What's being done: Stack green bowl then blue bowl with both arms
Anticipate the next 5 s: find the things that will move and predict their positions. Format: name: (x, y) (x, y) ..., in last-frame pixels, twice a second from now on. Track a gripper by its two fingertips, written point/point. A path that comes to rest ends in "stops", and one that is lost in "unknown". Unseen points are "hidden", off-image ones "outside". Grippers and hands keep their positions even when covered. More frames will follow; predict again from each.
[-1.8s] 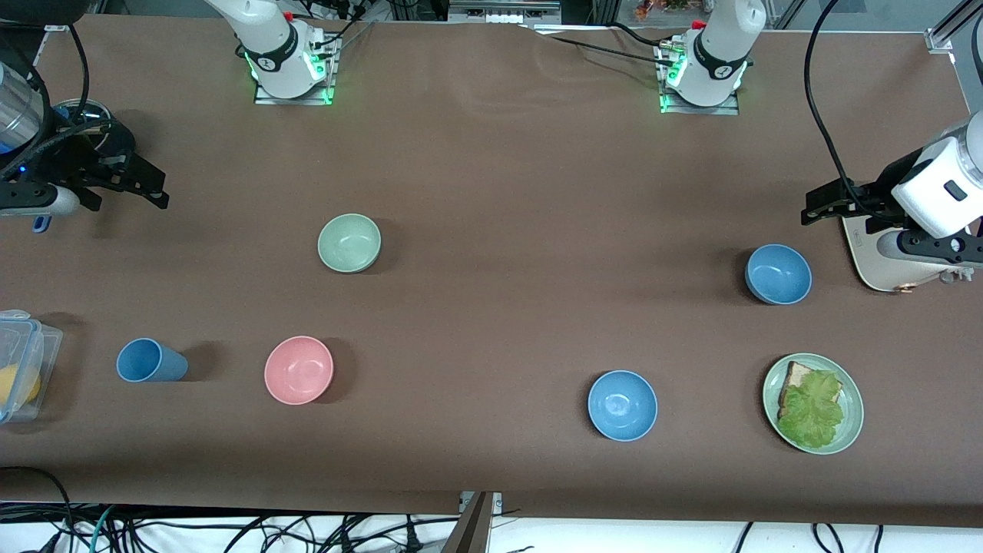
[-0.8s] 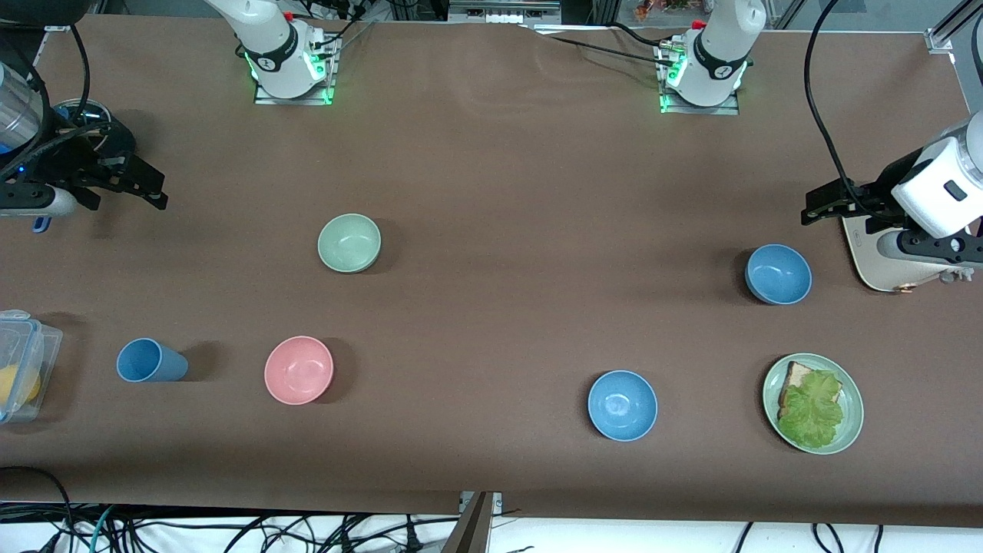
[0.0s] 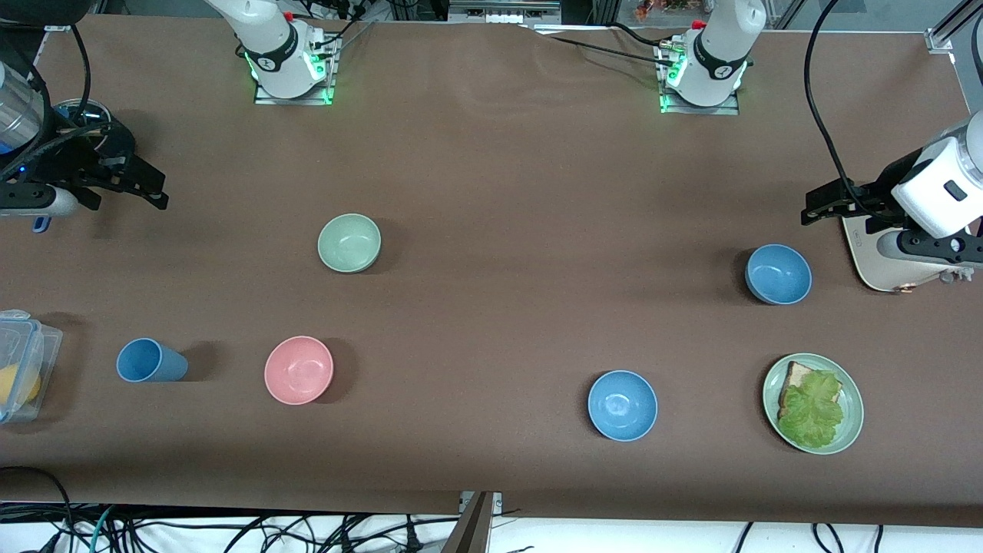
green bowl: (349, 243) (349, 243) (349, 243) (349, 243) (349, 243) (349, 243) (349, 243) (349, 243) (349, 243) (374, 246) (434, 252)
robot's right gripper: (102, 204)/(163, 204) (102, 205)/(163, 204) (102, 205)/(163, 205) (102, 205)/(163, 205) (119, 212)/(178, 211) (213, 241)/(264, 234) (280, 255)/(322, 247) (295, 246)/(332, 240) (312, 248)/(330, 246) (328, 249)/(330, 249) (396, 252)/(397, 252)

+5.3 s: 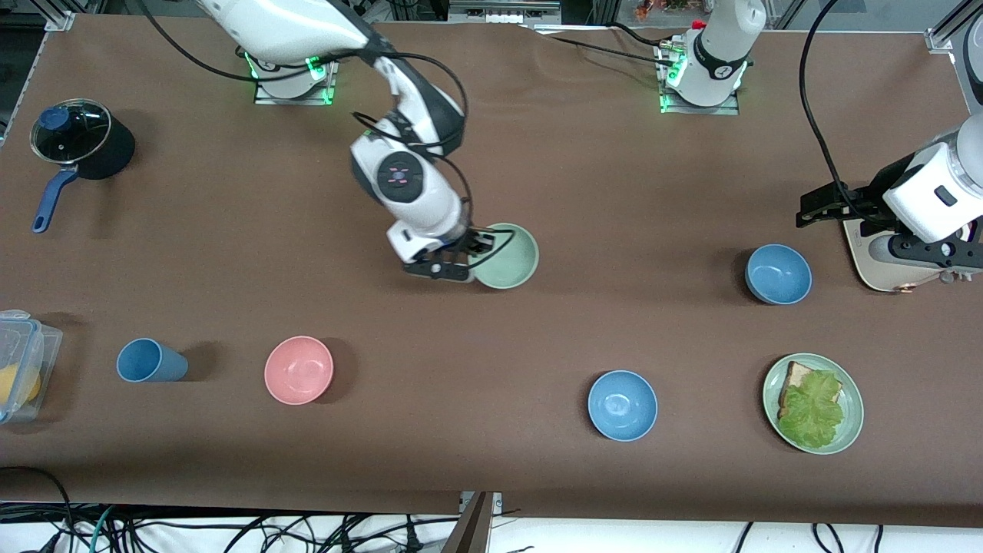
blue bowl: (779, 275) (779, 275) (779, 275) (779, 275) (779, 275) (779, 275) (779, 275) (777, 275) (773, 275) (692, 296) (574, 273)
robot's left gripper: (800, 221)/(859, 228) (800, 221)/(859, 229) (801, 224)/(859, 231) (816, 261)/(871, 262) (821, 292)/(868, 293) (807, 289)/(848, 292) (786, 277)/(821, 281) (780, 270)/(800, 272) (792, 279)/(794, 279) (716, 303)/(718, 303) (597, 279)/(600, 279)
robot's right gripper: (473, 252)/(474, 252) (483, 258)/(493, 259) (427, 275)/(466, 285) (273, 274)/(322, 283) (155, 225)/(208, 228) (140, 219)/(195, 221) (100, 217)/(158, 221) (113, 207)/(170, 214) stops

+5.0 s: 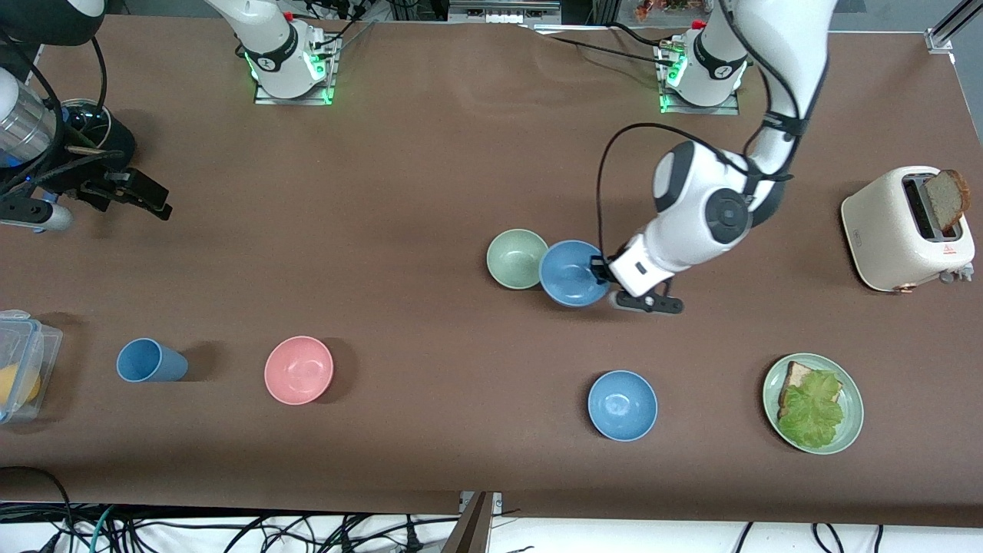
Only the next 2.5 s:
blue bowl: (574, 273) (536, 262) (519, 257) stops
robot's left gripper: (599, 279)/(602, 280) (545, 259)/(547, 260) (540, 257)/(546, 258) (526, 257)/(560, 262) (606, 265)/(658, 271) (754, 245)/(809, 244)

